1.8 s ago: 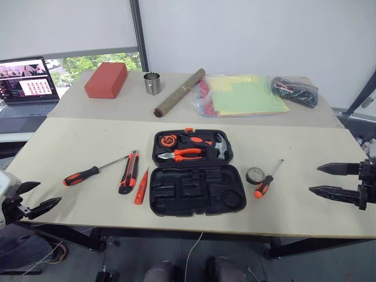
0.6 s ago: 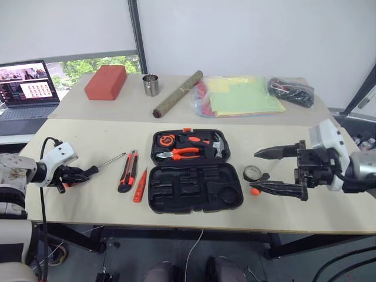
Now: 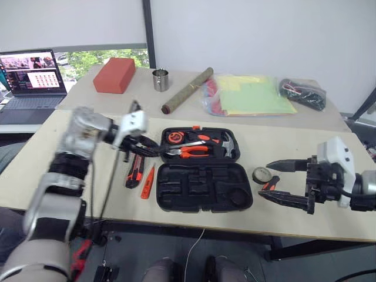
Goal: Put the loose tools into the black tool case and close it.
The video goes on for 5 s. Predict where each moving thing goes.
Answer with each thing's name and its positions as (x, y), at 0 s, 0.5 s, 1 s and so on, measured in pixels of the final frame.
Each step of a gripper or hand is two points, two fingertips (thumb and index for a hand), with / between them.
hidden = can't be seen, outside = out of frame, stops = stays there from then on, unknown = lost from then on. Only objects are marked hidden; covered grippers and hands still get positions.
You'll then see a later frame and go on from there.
black and orange Phillips screwdriver: (166, 149) (189, 167) (190, 166) (191, 167) (191, 168) (192, 169) (187, 169) (185, 170) (181, 170) stops
black and orange flathead screwdriver: (274, 182) (274, 182) (274, 182) (274, 182) (274, 182) (274, 182) (270, 182) (269, 181) (266, 159) (234, 156) (207, 170)
orange voltage tester pen: (148, 183) (148, 183) (148, 183) (148, 183) (148, 183) (148, 183) (148, 183) (144, 186) (140, 188) stops
orange and black utility knife: (136, 167) (136, 167) (136, 167) (136, 167) (136, 167) (136, 167) (136, 167) (132, 170) (128, 172) stops
roll of black tape: (262, 176) (262, 176) (262, 176) (262, 176) (262, 176) (262, 176) (258, 175) (256, 175) (252, 174) stops
black plastic tool case: (202, 170) (202, 170) (202, 167) (202, 168) (203, 168) (203, 169) (199, 169) (196, 170) (192, 170) stops
left gripper: (161, 149)/(159, 155) (182, 166)/(180, 171) (180, 161)/(178, 171) (185, 162)/(183, 169) (191, 163)/(189, 167) (199, 157)/(197, 159) (190, 146)/(185, 169) (193, 147)/(190, 174) (185, 151)/(182, 177) (168, 156)/(165, 181) (156, 157)/(154, 182)
right gripper: (266, 166)/(258, 193) (265, 166)/(254, 190) (266, 164)/(253, 187) (267, 164)/(253, 186) (267, 164)/(253, 185) (270, 164)/(254, 184) (294, 182)/(269, 182) (271, 178)/(256, 186) (271, 159)/(260, 165) (242, 154)/(238, 164) (215, 164)/(215, 176)

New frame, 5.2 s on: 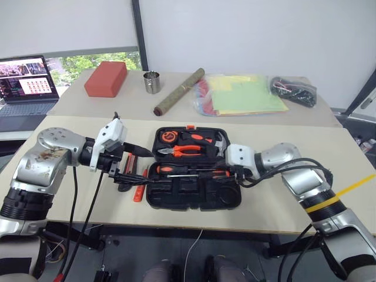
orange voltage tester pen: (140, 186) (140, 186) (140, 186) (140, 186) (144, 184) (140, 186) (142, 184) (140, 181) (145, 148) (175, 179) (174, 180)
left gripper: (154, 156)/(154, 182) (154, 155)/(155, 180) (155, 155)/(155, 180) (106, 169)/(117, 187) (87, 169)/(104, 179) (129, 176)/(139, 184) (140, 183)/(147, 188) (139, 177)/(146, 182) (143, 145)/(147, 151) (174, 175)/(172, 182) (173, 176)/(171, 183)
right gripper: (214, 167)/(213, 179) (201, 159)/(199, 169) (196, 173)/(196, 177) (202, 160)/(198, 178) (207, 153)/(199, 177) (213, 154)/(203, 177) (215, 153)/(204, 176) (216, 155)/(205, 179) (217, 173)/(210, 202) (219, 169)/(210, 197) (221, 165)/(210, 190)
human hand on the left: outside (1, 122)/(5, 120) (1, 124)/(4, 123) (1, 123)/(6, 122) (4, 120)/(12, 118) (1, 123)/(6, 121) (3, 122)/(10, 119) (5, 122)/(15, 119) (4, 119)/(12, 116) (3, 119)/(11, 116) (2, 120)/(8, 118)

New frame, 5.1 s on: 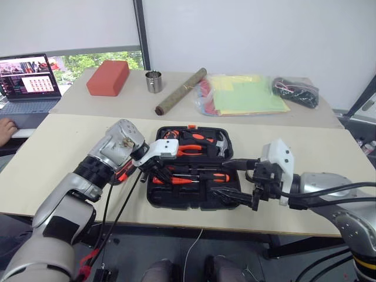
orange and black utility knife: (128, 169) (127, 168) (129, 168) (128, 168) (130, 168) (132, 167) (129, 165) (148, 172) (183, 192) (185, 196) (185, 196)
left gripper: (173, 176)/(171, 183) (177, 163)/(173, 181) (185, 170)/(182, 176) (177, 177)/(175, 182) (140, 173)/(147, 180) (97, 171)/(114, 185) (117, 165)/(128, 175) (140, 171)/(143, 181) (171, 184)/(168, 201) (179, 186)/(175, 202) (181, 182)/(176, 190)
right gripper: (222, 164)/(210, 189) (221, 165)/(210, 189) (221, 163)/(209, 187) (219, 164)/(208, 188) (211, 164)/(202, 189) (202, 163)/(196, 189) (203, 169)/(197, 196) (212, 177)/(206, 205) (222, 185)/(214, 213) (227, 184)/(217, 211) (227, 184)/(218, 210)
human hand on the left: (2, 120)/(8, 118) (2, 119)/(8, 117) (2, 119)/(9, 117) (2, 122)/(9, 120) (3, 120)/(10, 118) (4, 119)/(13, 117) (3, 120)/(11, 117) (2, 119)/(9, 117) (2, 118)/(9, 116) (3, 115)/(11, 112) (1, 103)/(5, 102)

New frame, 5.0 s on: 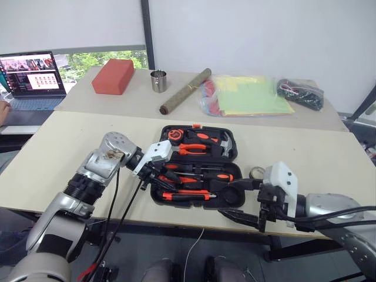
black and orange Phillips screwdriver: (183, 169) (183, 169) (183, 169) (183, 169) (183, 169) (183, 169) (182, 171) (181, 176) (181, 180) stops
black and orange flathead screwdriver: (210, 176) (210, 176) (210, 176) (210, 176) (210, 176) (210, 176) (209, 179) (207, 184) (206, 189) (204, 193) (203, 193)
orange voltage tester pen: (177, 180) (177, 180) (177, 180) (177, 180) (177, 180) (177, 180) (176, 183) (173, 187) (170, 191) (169, 195) (169, 196)
orange and black utility knife: (185, 196) (185, 196) (185, 196) (185, 196) (185, 196) (185, 196) (183, 198) (181, 202) (178, 207) (176, 213) (175, 214)
roll of black tape: (257, 175) (258, 175) (258, 176) (254, 179) (244, 187) (234, 195) (231, 200) (230, 205) (229, 211) (226, 217) (224, 219)
black plastic tool case: (198, 168) (198, 168) (198, 168) (198, 168) (198, 168) (198, 168) (197, 171) (195, 176) (194, 182) (192, 185) (191, 185)
left gripper: (181, 182)/(176, 190) (186, 178)/(182, 190) (191, 167)/(187, 188) (195, 163)/(190, 189) (194, 166)/(188, 193) (193, 169)/(186, 197) (182, 174)/(176, 198) (164, 182)/(160, 199) (146, 190)/(144, 199) (153, 180)/(152, 184) (174, 154)/(173, 156)
right gripper: (227, 184)/(218, 210) (243, 178)/(231, 200) (262, 171)/(247, 188) (258, 176)/(244, 192) (246, 182)/(236, 200) (233, 188)/(227, 208) (234, 192)/(230, 209) (238, 197)/(236, 209) (243, 202)/(243, 209) (241, 185)/(242, 187) (229, 153)/(230, 156)

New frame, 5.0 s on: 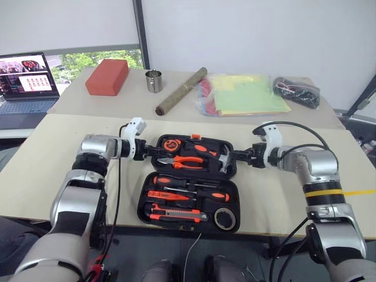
black and orange Phillips screwdriver: (179, 182) (181, 178) (192, 160) (187, 162) (186, 163) hidden hidden hidden hidden hidden hidden
black and orange flathead screwdriver: (203, 193) (205, 188) (215, 167) (210, 171) (209, 173) hidden hidden hidden hidden hidden hidden
orange voltage tester pen: (169, 196) (171, 191) (185, 172) (178, 172) (177, 172) hidden hidden hidden hidden hidden hidden
orange and black utility knife: (175, 214) (178, 208) (193, 186) (183, 185) (180, 187) hidden hidden hidden hidden hidden hidden
roll of black tape: (224, 219) (226, 211) (237, 184) (227, 192) (224, 194) hidden hidden hidden hidden hidden hidden
black plastic tool case: (191, 185) (193, 178) (205, 150) (201, 156) (201, 165) (208, 179) (214, 180) (222, 176) (219, 175) (221, 176) (223, 177)
left gripper: (174, 154)/(173, 156) (163, 143)/(162, 146) (165, 124)/(164, 127) (154, 132)/(156, 137) (123, 148)/(136, 159) (147, 126)/(156, 139) (178, 138)/(180, 156) (187, 157)/(187, 171) (213, 162)/(214, 169) (215, 166)/(216, 171) (216, 170)/(217, 173)
right gripper: (229, 153)/(230, 156) (235, 148)/(235, 151) (246, 122)/(247, 125) (253, 141)/(249, 147) (264, 178)/(252, 192) (242, 219)/(239, 230) (230, 208)/(230, 211) (251, 188)/(251, 191) (248, 183)/(248, 184) (248, 191)/(248, 193) (247, 197)/(247, 199)

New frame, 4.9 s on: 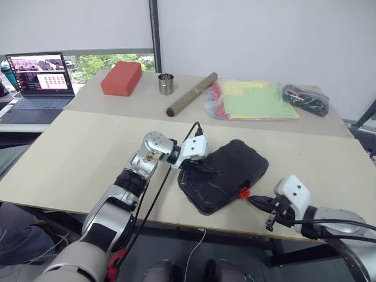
black plastic tool case: (223, 177) (223, 177) (217, 175) (217, 176) (217, 176) (219, 176) (222, 177) (222, 177) (222, 177) (216, 173) (218, 174)
right gripper: (247, 197)/(247, 199) (246, 196)/(246, 199) (245, 191)/(242, 195) (250, 193)/(239, 203) (243, 189)/(235, 195) (245, 189)/(237, 195) (248, 190)/(240, 197) (256, 195)/(248, 203) (242, 196)/(241, 199) (240, 188)/(240, 190) (244, 180)/(238, 188)

